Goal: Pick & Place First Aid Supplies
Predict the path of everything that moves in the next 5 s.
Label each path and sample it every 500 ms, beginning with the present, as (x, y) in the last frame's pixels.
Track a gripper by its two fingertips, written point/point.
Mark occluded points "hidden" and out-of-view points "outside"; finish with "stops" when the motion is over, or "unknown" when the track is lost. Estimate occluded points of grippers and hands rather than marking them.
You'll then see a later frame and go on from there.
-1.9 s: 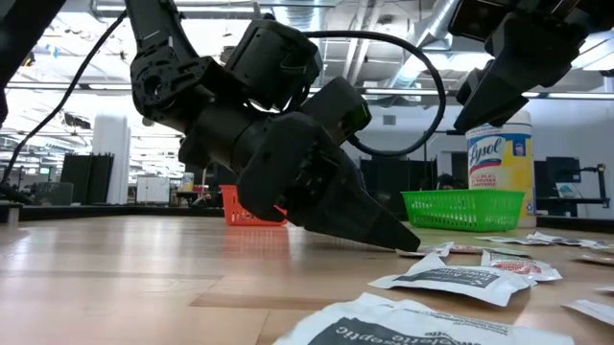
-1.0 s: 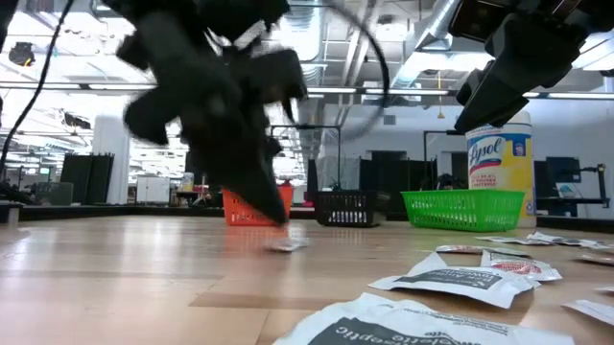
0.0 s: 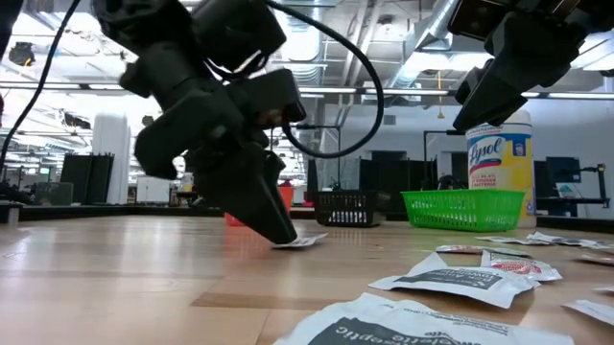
small red and white packet: (300, 241) (296, 239) (292, 238) (287, 236) (271, 238) (266, 236) (263, 235) (262, 214) (261, 188) (259, 161) hidden
robot's left gripper: (280, 256)/(273, 259) (265, 233)/(264, 233) (268, 239)/(263, 244) (262, 257)/(258, 260) (258, 239)/(258, 239) (267, 225)/(261, 228) (250, 235)/(231, 247) (258, 234)/(246, 244) (259, 234)/(259, 234) (268, 139)/(268, 140) (252, 177)/(253, 180)
robot's right gripper: (466, 114)/(456, 127) (466, 115)/(456, 127) (466, 114)/(456, 127) (466, 115)/(456, 127) (449, 115)/(440, 127) (359, 197)/(357, 202) (328, 249)/(328, 251) (321, 245)/(322, 247) stops

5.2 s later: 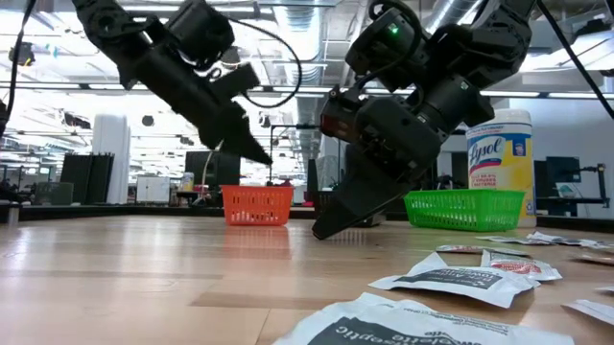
small red and white packet: (482, 251) (482, 251) (482, 251) (479, 247) (442, 226) (310, 162) (315, 165) (315, 166) (314, 168) (316, 161) (321, 141)
robot's left gripper: (269, 165)/(270, 167) (275, 114)/(267, 108) (266, 107)/(256, 99) (265, 107)/(256, 99) (265, 107)/(256, 98) (283, 173)/(288, 165) (292, 166)/(299, 158) (299, 163)/(304, 156) (301, 159)/(302, 159) (300, 158)/(300, 158) (307, 123)/(307, 123)
robot's right gripper: (317, 242)/(318, 245) (315, 226)/(316, 232) (466, 232)/(462, 235) (481, 257)/(477, 255) (450, 246)/(450, 246) (310, 161)/(310, 161) (317, 169)/(317, 169) (315, 166)/(315, 166) (314, 166)/(315, 166) (309, 149)/(315, 150) (293, 129)/(299, 138)

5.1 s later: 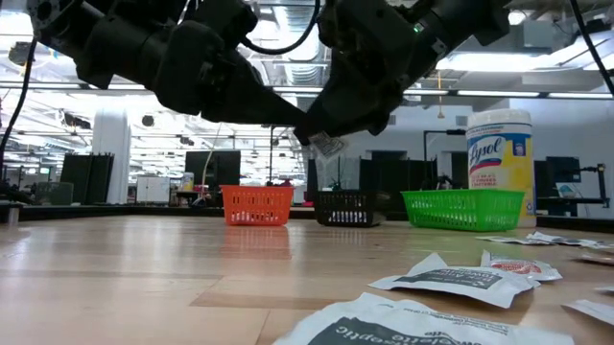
small red and white packet: (322, 137) (322, 136) (322, 136) (323, 137) (322, 135) (319, 118) (308, 112) (290, 136) hidden hidden hidden
robot's left gripper: (307, 124)/(307, 124) (306, 126)/(306, 126) (305, 128)/(305, 127) (305, 124)/(305, 124) (303, 120)/(303, 120) (305, 107)/(305, 107) (289, 100)/(289, 100) (266, 159)/(266, 159) (255, 182)/(261, 182) (282, 159)/(283, 154) (268, 145)/(265, 138)
robot's right gripper: (297, 134)/(301, 140) (307, 146)/(307, 146) (317, 157)/(318, 157) (321, 159)/(321, 159) (319, 158)/(319, 158) (329, 172)/(329, 173) (330, 170)/(330, 172) (328, 167)/(328, 169) (327, 166)/(328, 168) (327, 166)/(328, 168) (491, 223)/(470, 225)

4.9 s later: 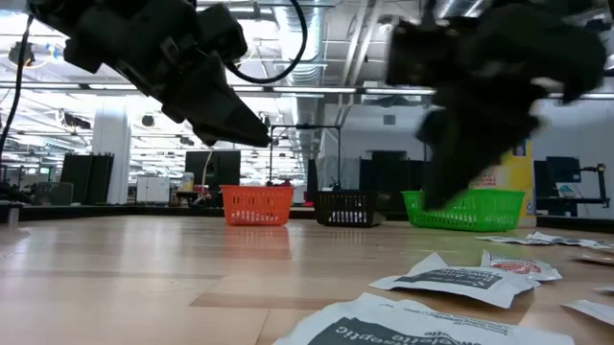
small red and white packet: (518, 267) (518, 267) (518, 267) (518, 267) (515, 265) (502, 264) (509, 268) (510, 268) (507, 268) (505, 268) (501, 270)
white antiseptic towelette packet: (455, 280) (455, 280) (455, 280) (455, 280) (455, 280) (455, 280) (455, 280) (455, 280) (449, 280) (442, 281) (425, 279)
robot's right gripper: (435, 208)/(423, 209) (506, 217)/(484, 221) (531, 245)/(502, 246) (503, 239)/(479, 236) (516, 294)/(492, 283) (520, 297)/(518, 297) (500, 258)/(500, 258) (484, 228)/(481, 228) (543, 228)/(489, 235) (551, 291)/(487, 292) (525, 317)/(514, 316)

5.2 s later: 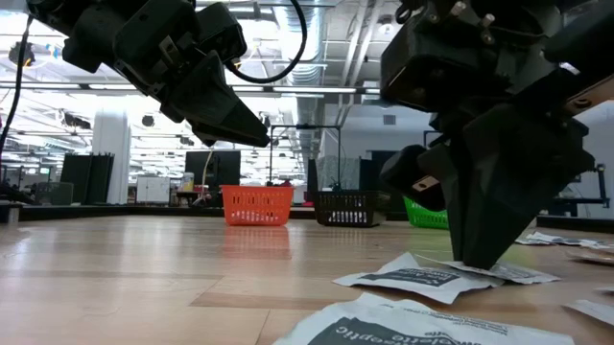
small red and white packet: (499, 270) (391, 222) (312, 171) (299, 157) (292, 145) (289, 140) (282, 141) (255, 170) hidden hidden hidden
robot's left gripper: (268, 146)/(265, 138) (268, 146)/(266, 137) (277, 144)/(280, 137) (280, 146)/(283, 139) (280, 146)/(283, 139) (281, 143)/(281, 143) (279, 147)/(279, 147) (260, 174)/(260, 174) (251, 189)/(254, 189) (256, 186)/(259, 186) (293, 141)/(295, 139)
robot's right gripper: (510, 308)/(505, 308) (381, 217)/(380, 217) (313, 162)/(313, 162) (302, 149)/(302, 149) (291, 134)/(291, 134) (290, 132)/(290, 132) (293, 145)/(299, 145) (304, 167)/(310, 167) (304, 168)/(310, 167) (304, 169)/(309, 168) (308, 172)/(309, 176)

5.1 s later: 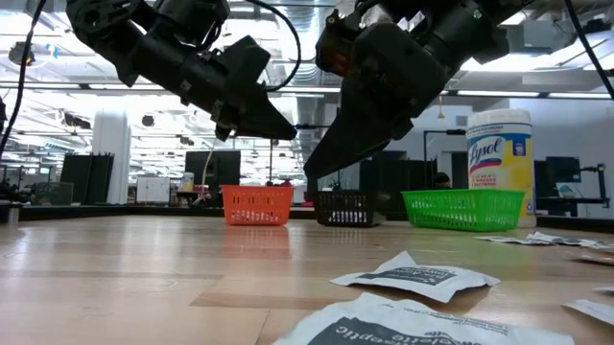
white antiseptic towelette packet: (414, 277) (414, 277) (414, 277) (414, 277) (436, 285) (431, 260) (396, 217) (356, 172) hidden hidden hidden
robot's right gripper: (309, 172)/(309, 176) (398, 187)/(379, 199) (420, 184)/(403, 196) (425, 240)/(408, 244) (432, 270)/(412, 271) (435, 281)/(434, 281) (412, 215)/(412, 215) (359, 151)/(359, 151) (360, 189)/(363, 186) (346, 100)/(350, 101) (416, 98)/(405, 105)

